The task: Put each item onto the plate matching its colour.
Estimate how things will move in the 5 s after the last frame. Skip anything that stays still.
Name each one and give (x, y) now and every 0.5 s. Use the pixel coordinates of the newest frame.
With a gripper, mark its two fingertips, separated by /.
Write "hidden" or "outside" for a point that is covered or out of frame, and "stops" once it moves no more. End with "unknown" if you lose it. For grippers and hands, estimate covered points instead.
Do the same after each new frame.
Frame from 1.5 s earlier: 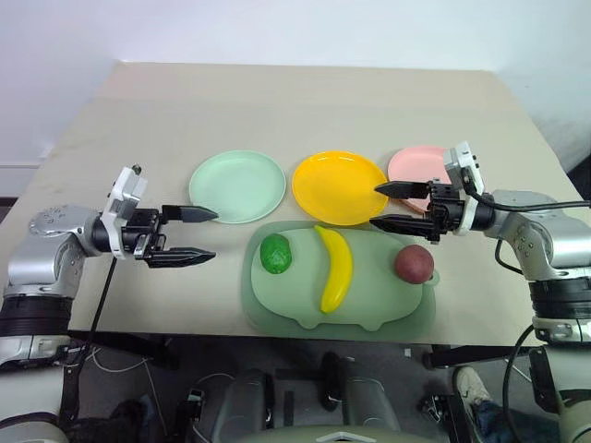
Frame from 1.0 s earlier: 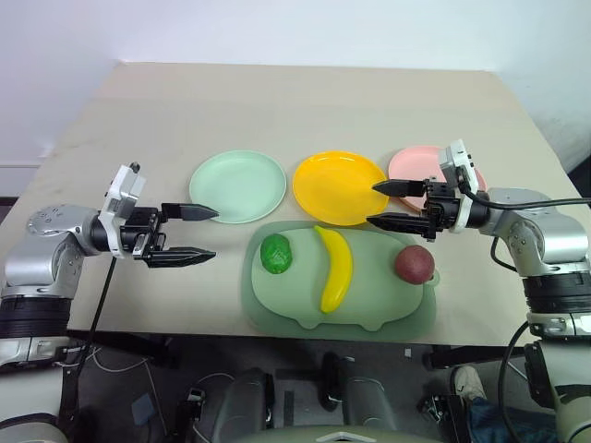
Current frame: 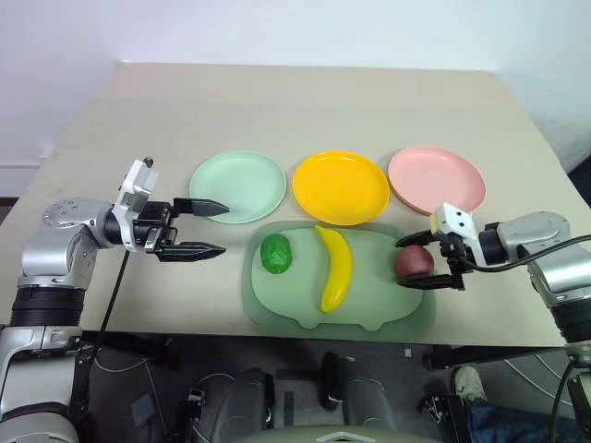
dark red round fruit: (414, 264) (418, 230) (423, 195) (432, 178) hidden (428, 194) (425, 194) (426, 195) (429, 195) (429, 196) hidden
yellow banana: (337, 268) (335, 268) (332, 268) (331, 268) (331, 268) (331, 268) (331, 268) (331, 268) (334, 268) (340, 268) (357, 198)
left gripper: (230, 209)/(226, 249) (229, 211)/(225, 250) (228, 212)/(225, 251) (229, 213)/(226, 252) (231, 215)/(228, 254) (233, 216)/(230, 255) (235, 218)/(231, 257) (235, 222)/(230, 264) (222, 223)/(216, 267) (220, 223)/(214, 267) (227, 219)/(220, 262)
right gripper: (395, 245)/(397, 282) (408, 213)/(400, 242) (421, 182)/(402, 201) (419, 158)/(389, 167) (387, 159)/(351, 163) (376, 216)/(338, 223) (363, 237)/(325, 247) (351, 243)/(316, 257) (346, 250)/(315, 265) (344, 253)/(321, 262) (366, 183)/(343, 190)

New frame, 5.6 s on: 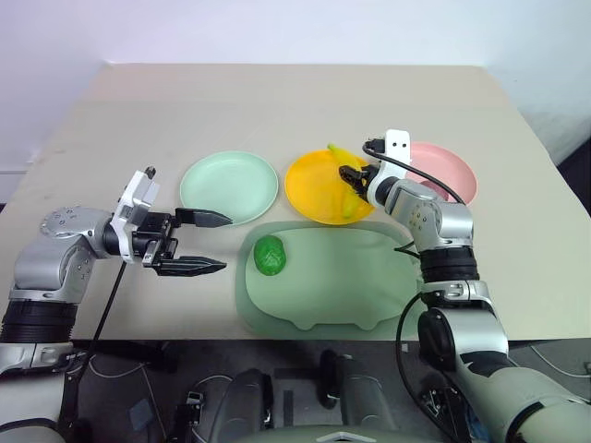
green avocado: (270, 255) (270, 255) (270, 255) (270, 255) (270, 255) (272, 255) (277, 256) (267, 239) (237, 186) (240, 179) (223, 190)
left gripper: (233, 221)/(227, 265) (235, 218)/(229, 261) (238, 209)/(237, 249) (248, 214)/(254, 239) (261, 221)/(279, 246) (266, 231)/(283, 263) (271, 233)/(288, 262) (259, 221)/(278, 240) (226, 175)/(247, 183) (215, 168)/(246, 180) (234, 172)/(248, 203)
right gripper: (363, 166)/(339, 169) (372, 126)/(341, 131) (390, 193)/(388, 229) (388, 217)/(392, 257) (388, 208)/(392, 246) (385, 201)/(388, 241) (384, 197)/(385, 237) (383, 196)/(384, 235) (380, 195)/(381, 234) (380, 195)/(380, 232) (362, 195)/(363, 234)

